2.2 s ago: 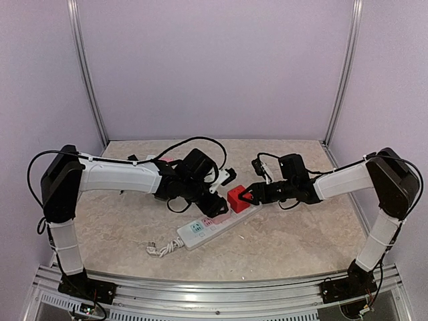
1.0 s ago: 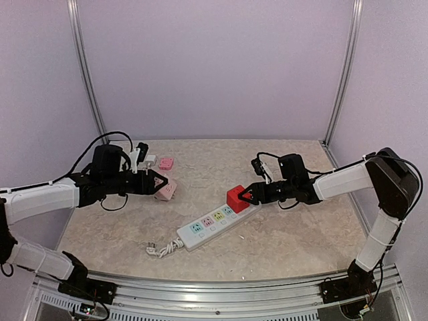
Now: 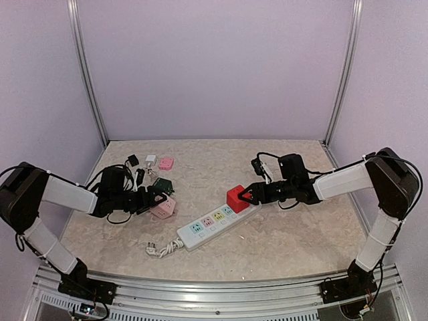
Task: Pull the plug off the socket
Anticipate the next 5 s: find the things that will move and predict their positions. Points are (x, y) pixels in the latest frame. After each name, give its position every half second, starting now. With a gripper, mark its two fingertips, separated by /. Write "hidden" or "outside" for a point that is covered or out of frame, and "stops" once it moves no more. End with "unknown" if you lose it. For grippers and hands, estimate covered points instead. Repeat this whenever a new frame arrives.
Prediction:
pink cube adapter: (163, 207) (155, 207) stops
red cube adapter: (239, 199) (239, 199) (239, 199) (239, 199) (239, 200) (239, 206) (240, 212) stops
white power strip: (219, 222) (219, 222) (219, 222) (219, 222) (219, 222) (218, 227) (217, 232) stops
robot's left gripper: (155, 203)/(166, 197) (138, 201)/(155, 191) (158, 179)/(175, 179) (219, 183)/(239, 195) (231, 184)/(248, 197) (235, 195)/(245, 206) (233, 205)/(242, 219) stops
robot's right gripper: (239, 197)/(247, 196) (239, 197)/(247, 196) (239, 198)/(248, 197) (257, 172)/(268, 171) (269, 185)/(280, 185) (269, 189)/(280, 189) (268, 202)/(276, 203) (262, 213)/(265, 214) (255, 212)/(255, 212) (247, 217)/(247, 217) (246, 216)/(246, 216)

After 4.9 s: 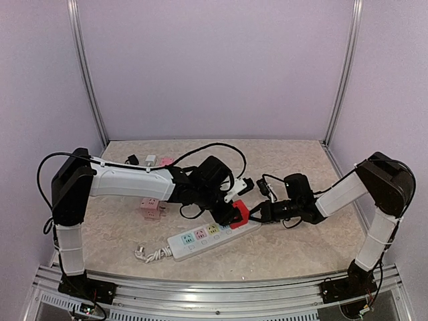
red cube adapter: (237, 214) (236, 211) (221, 207) (180, 214) (151, 222) (151, 228) (143, 230) stops
white power strip: (214, 233) (214, 233) (214, 233) (214, 233) (214, 233) (214, 233) (214, 233) (214, 233) (214, 233) (215, 233) (229, 216)
robot's left gripper: (232, 207)/(241, 220) (229, 203)/(239, 214) (229, 188)/(240, 200) (167, 216)/(180, 219) (136, 225)/(147, 219) (141, 231)/(151, 222) (128, 231)/(144, 218) (145, 213)/(168, 213) (167, 227)/(190, 241) (174, 241)/(193, 259) (189, 239)/(205, 256)
robot's right gripper: (246, 217)/(246, 217) (246, 214)/(246, 214) (245, 214)/(245, 214) (247, 213)/(247, 213) (248, 212)/(248, 212) (248, 212)/(248, 212) (248, 212)/(249, 212) (248, 207)/(250, 207) (251, 200)/(253, 199) (256, 195)/(258, 195) (268, 186)/(271, 186)

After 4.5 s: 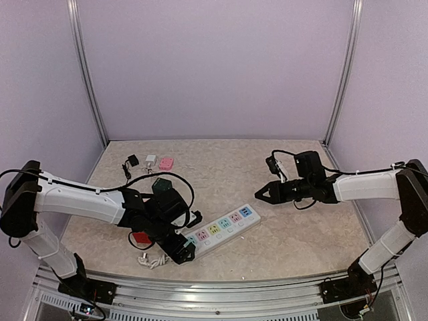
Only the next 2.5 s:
white power strip: (215, 233) (230, 215) (244, 196) (253, 183) stops
robot's left gripper: (175, 241)/(193, 259) (191, 238)/(207, 254) (229, 202)/(246, 212) (219, 179)/(239, 186) (168, 146)/(187, 143) (147, 188)/(166, 185)
robot's right gripper: (256, 195)/(259, 195) (269, 185)/(272, 185) (286, 179)/(289, 179) (286, 180)/(292, 181) (283, 177)/(294, 177) (276, 195)/(288, 194)

